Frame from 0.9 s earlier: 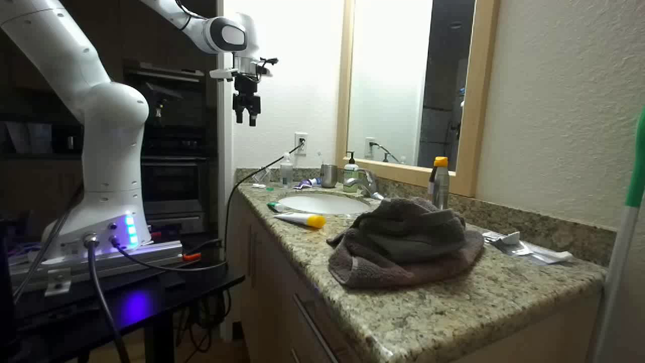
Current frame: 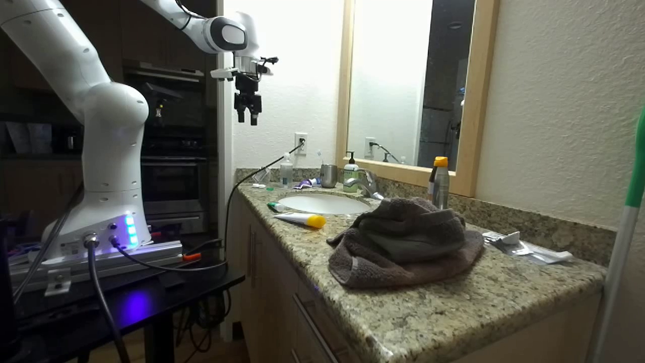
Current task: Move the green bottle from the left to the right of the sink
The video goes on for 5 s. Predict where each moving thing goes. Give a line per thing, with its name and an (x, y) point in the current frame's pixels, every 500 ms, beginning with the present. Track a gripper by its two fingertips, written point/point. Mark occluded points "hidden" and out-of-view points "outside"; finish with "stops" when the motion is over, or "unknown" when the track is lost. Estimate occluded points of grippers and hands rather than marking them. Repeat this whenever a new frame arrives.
gripper: (255, 125)/(242, 122) (284, 106)/(278, 103) (294, 107)/(290, 105) (329, 121)/(328, 120) (337, 125)/(336, 123) (339, 137)/(340, 134) (345, 139)/(347, 135) (345, 146)/(344, 144) (348, 149)/(346, 146) (354, 162)/(354, 158) (352, 164)/(353, 160)

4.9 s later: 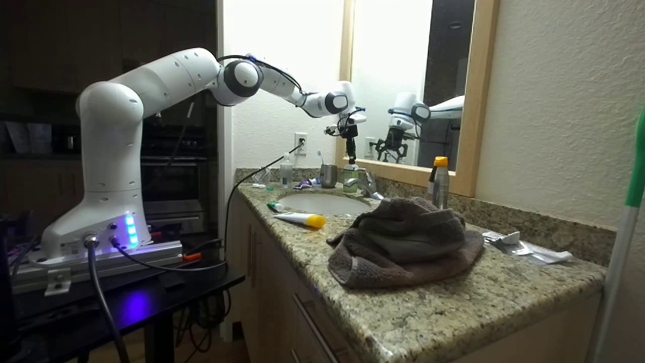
green soap pump bottle: (351, 174) (351, 174) (351, 174) (352, 174) (355, 153) (366, 145) (379, 141) (380, 165) (380, 178) (388, 180) (385, 186)
gripper: (353, 164)/(353, 160) (352, 165)/(353, 161) (352, 166)/(352, 164) (352, 164)/(352, 163) (353, 147)/(354, 146) (367, 117)/(368, 117) (383, 118)/(386, 119) (381, 152)/(385, 153) (380, 167)/(384, 166) (386, 168)/(390, 167) (384, 172)/(389, 172)

